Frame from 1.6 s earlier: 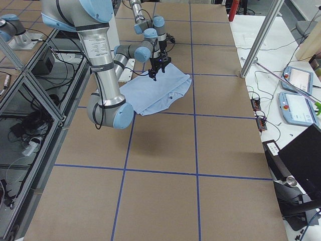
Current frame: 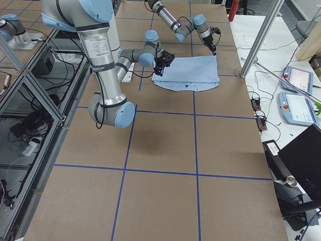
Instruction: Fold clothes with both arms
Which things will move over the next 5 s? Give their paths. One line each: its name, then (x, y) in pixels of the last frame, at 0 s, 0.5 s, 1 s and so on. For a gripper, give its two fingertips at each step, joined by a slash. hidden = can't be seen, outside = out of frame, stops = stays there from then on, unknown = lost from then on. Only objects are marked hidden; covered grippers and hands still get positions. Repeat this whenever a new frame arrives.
robot's left gripper: (215, 55)/(215, 55) (212, 50)/(214, 52) (208, 50)/(210, 51) stops
robot's right gripper: (168, 67)/(162, 76) (161, 69)/(157, 78) (156, 72)/(158, 80) (156, 76)/(157, 79) (154, 77)/(156, 79) (155, 79)/(155, 79) (158, 81)/(158, 82) (153, 85)/(153, 85) (152, 84)/(153, 86) (156, 81)/(158, 85) (161, 83)/(162, 85)

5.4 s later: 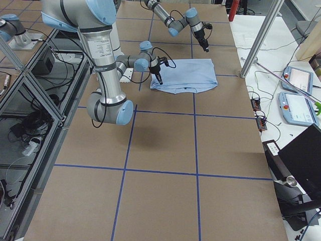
robot's right gripper: (162, 84)/(162, 84) (161, 86)/(161, 86) (160, 86)/(160, 86) (159, 82)/(159, 86) (158, 79)/(153, 87) (160, 79)/(155, 86) (162, 80)/(156, 87) (161, 80)/(155, 87) (160, 82)/(155, 89) (158, 85)/(156, 88) (156, 85)/(156, 86)

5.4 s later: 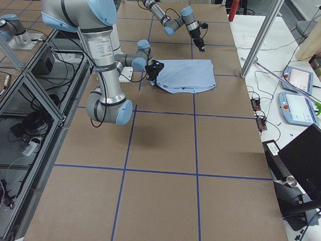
robot's left gripper: (201, 52)/(203, 52) (178, 54)/(180, 54) (159, 57)/(161, 58) (151, 59)/(154, 61) (150, 60)/(152, 62) (150, 61)/(150, 61) (149, 56)/(149, 56) (147, 47)/(147, 47) (163, 41)/(163, 41) (178, 42)/(178, 42) (191, 48)/(191, 48)
robot's right gripper: (156, 83)/(156, 83) (156, 82)/(156, 82) (156, 81)/(156, 82) (156, 81)/(156, 82) (156, 81)/(156, 82) (156, 81)/(156, 81) (156, 79)/(155, 80) (152, 70)/(152, 71) (167, 66)/(166, 66) (185, 69)/(184, 69) (194, 73)/(194, 74)

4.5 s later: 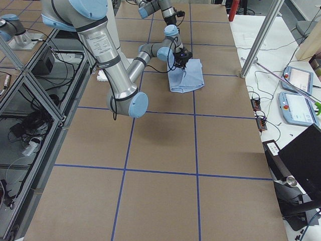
light blue shirt: (186, 74) (188, 73) (191, 73) stops
robot's left gripper: (178, 43)/(179, 43) (192, 48)/(192, 48) (210, 48)/(211, 49) (210, 45)/(213, 47) (201, 38)/(202, 39) (201, 20)/(199, 22) (203, 0)/(201, 4) outside outside stops
robot's right gripper: (186, 69)/(185, 69) (195, 73)/(194, 74) (209, 74)/(204, 79) (212, 70)/(205, 78) (206, 70)/(200, 79) (206, 91)/(203, 102) (203, 127)/(204, 142) (195, 143)/(198, 160) (186, 145)/(188, 163) (178, 149)/(179, 167) (174, 150)/(174, 168)

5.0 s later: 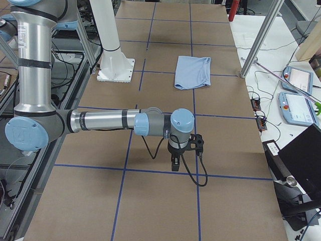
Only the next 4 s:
robot's right gripper: (174, 151)/(174, 168) (172, 148)/(173, 164) (172, 145)/(173, 162) (172, 145)/(173, 162) (173, 144)/(174, 160) (174, 143)/(175, 159) (174, 142)/(176, 158) stops

